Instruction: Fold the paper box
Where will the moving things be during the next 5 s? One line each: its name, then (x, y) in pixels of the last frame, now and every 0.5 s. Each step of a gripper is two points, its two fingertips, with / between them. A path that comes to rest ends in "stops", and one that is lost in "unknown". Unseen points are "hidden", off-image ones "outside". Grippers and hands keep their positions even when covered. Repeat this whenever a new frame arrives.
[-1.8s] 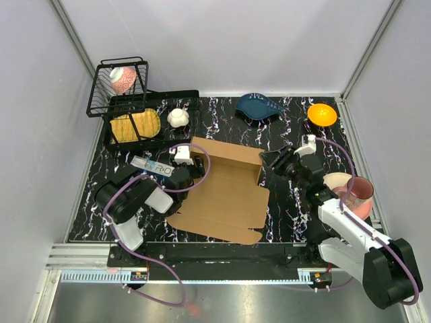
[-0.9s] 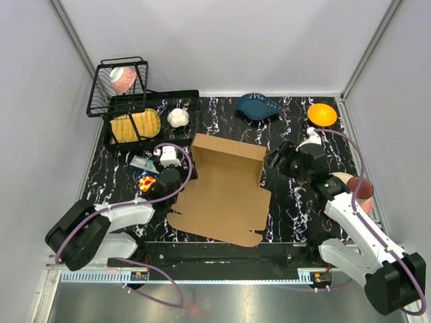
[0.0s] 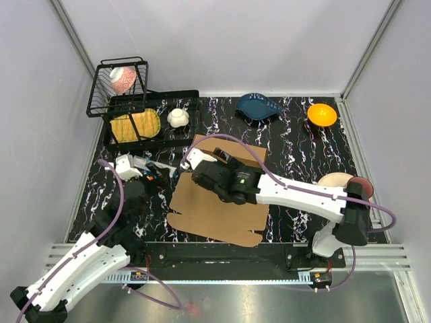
brown cardboard box: (222, 191) (222, 191) (222, 191) (222, 191) (218, 192) (230, 158) (241, 129) (252, 154) (234, 160) stops
robot's left gripper: (146, 176)/(166, 168) (140, 180)/(161, 172) (140, 180)/(161, 172) (141, 181)/(162, 173) (134, 174)/(156, 165) (112, 143)/(134, 132) (108, 157)/(126, 146) (142, 172)/(160, 163) (153, 177)/(170, 171) (158, 178)/(176, 173) (172, 190)/(192, 186)
robot's right gripper: (221, 177)/(232, 160) (226, 167)/(233, 151) (228, 157)/(230, 151) (232, 148)/(233, 144) (237, 143)/(237, 143) (287, 118)/(287, 118) (279, 167)/(279, 167) (261, 202)/(261, 202) (248, 202)/(253, 211) (249, 186)/(263, 194) (276, 173)/(295, 174)

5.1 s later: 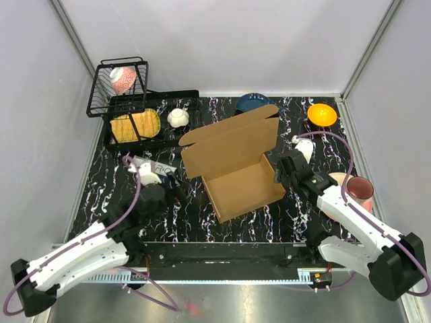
brown cardboard box: (235, 161) (235, 161) (240, 160) (244, 160) stops
orange and yellow flower toy: hidden (148, 184) (148, 184) (148, 184) (149, 184) (151, 182) (154, 167) (195, 174) (240, 185) (258, 193) (263, 196)
robot's left gripper: (167, 189)/(187, 183) (153, 189)/(172, 179) (131, 185)/(147, 169) (131, 185)/(148, 169) (136, 190)/(149, 175) (145, 184)/(148, 180) (143, 173)/(143, 173) (183, 165)/(183, 165) (234, 183)/(234, 183) (232, 168)/(251, 167) (203, 203)/(222, 203)
robot's right gripper: (280, 174)/(298, 176) (268, 171)/(285, 172) (276, 172)/(291, 176) (278, 173)/(293, 180) (280, 164)/(295, 171) (279, 165)/(294, 172) (280, 166)/(295, 173) (283, 167)/(298, 174) (286, 165)/(302, 171) (284, 168)/(300, 174) (278, 171)/(293, 177)

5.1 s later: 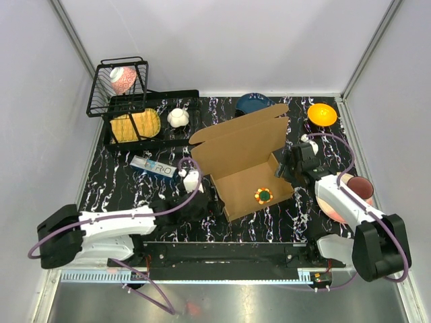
orange and yellow flower toy: (263, 196) (257, 196) (251, 196) (251, 196) (251, 196) (251, 196) (251, 196) (251, 196) (255, 195) (257, 194) (256, 191)
robot's left gripper: (204, 203)/(223, 203) (200, 193)/(218, 189) (183, 180)/(201, 174) (163, 155)/(183, 152) (181, 134)/(199, 144) (185, 129)/(199, 140) (195, 129)/(201, 135) (199, 131)/(202, 133) (203, 136)/(204, 137) (203, 140)/(203, 140) (208, 139)/(208, 139)
robot's right gripper: (277, 173)/(291, 178) (273, 184)/(284, 190) (265, 184)/(277, 192) (276, 167)/(292, 172) (278, 169)/(293, 173) (276, 170)/(292, 174) (276, 171)/(291, 175) (276, 178)/(291, 184) (274, 181)/(282, 185) stops

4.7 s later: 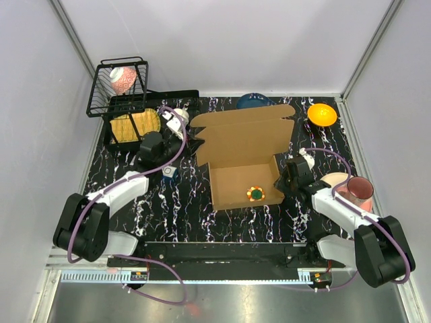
brown cardboard box: (244, 154) (243, 150) (240, 144) (232, 135) (234, 137) (234, 137) (233, 138) (232, 144) (231, 151) stops
orange and yellow flower toy: (256, 194) (256, 189) (256, 180) (255, 157) (257, 155) (256, 155) (255, 159) (248, 173) (239, 185) stops
robot's left gripper: (204, 139)/(204, 139) (205, 140)/(205, 140) (201, 138)/(201, 138) (195, 136)/(195, 136) (200, 144)/(200, 144) (200, 145)/(200, 145) (196, 142)/(196, 142) (193, 138)/(193, 138) stops
robot's right gripper: (275, 183)/(280, 186) (275, 183)/(278, 184) (272, 175)/(286, 182) (282, 149)/(299, 152) (265, 148)/(280, 150) (260, 134)/(275, 134) (261, 137)/(271, 137) (263, 166)/(270, 168) (251, 182)/(264, 184) (265, 156)/(283, 154) (283, 134)/(301, 131)

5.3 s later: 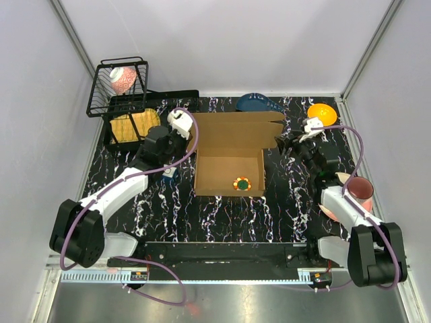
brown cardboard box: (233, 151) (233, 149) (233, 148) (232, 145) (228, 143) (226, 145) (226, 148) (226, 156) (228, 160) (234, 164) (243, 170)
orange and yellow flower toy: (242, 184) (245, 180) (246, 179) (247, 174) (242, 176) (240, 176) (239, 176) (239, 183) (241, 188) (248, 189) (257, 191)
robot's left gripper: (191, 135)/(191, 135) (192, 136)/(192, 136) (192, 136)/(192, 136) (191, 136)/(191, 136) (190, 134)/(190, 134) (189, 133)/(189, 133) (189, 133)/(189, 133) (191, 136)/(191, 136) (195, 137)/(195, 137) (199, 139)/(199, 139) (208, 144)/(208, 144)
robot's right gripper: (276, 136)/(290, 130) (269, 130)/(281, 124) (272, 124)/(283, 119) (272, 120)/(274, 119) (266, 124)/(266, 124) (263, 128)/(263, 128) (257, 140)/(257, 140) (258, 153)/(258, 153) (261, 158)/(261, 158) (262, 162)/(262, 162) (266, 169)/(266, 169)

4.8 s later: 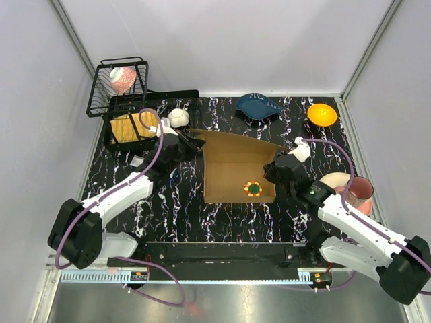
brown cardboard box: (240, 168) (250, 176) (253, 183) (243, 152) (234, 142) (231, 149) (229, 153) (226, 155) (226, 156) (226, 158) (229, 158)
orange and yellow flower toy: (253, 189) (264, 195) (265, 204) (268, 169) (254, 149) (249, 154) (247, 160) (244, 163) (245, 163) (249, 168) (257, 171)
robot's left gripper: (205, 142)/(205, 142) (218, 150)/(218, 150) (220, 153)/(220, 153) (206, 156)/(206, 156) (197, 154)/(197, 154) (195, 157)/(195, 157) (189, 161)/(189, 161) (186, 162)/(186, 162) (186, 163)/(186, 163) (185, 162)/(185, 162) (187, 168)/(187, 168)
robot's right gripper: (265, 167)/(265, 167) (265, 177)/(265, 177) (272, 181)/(279, 183) (281, 179)/(293, 179) (281, 165)/(302, 167) (266, 147)/(284, 148) (261, 142)/(279, 142) (253, 156)/(269, 153) (252, 159)/(261, 157) (259, 166)/(260, 166) (261, 164)/(271, 161)

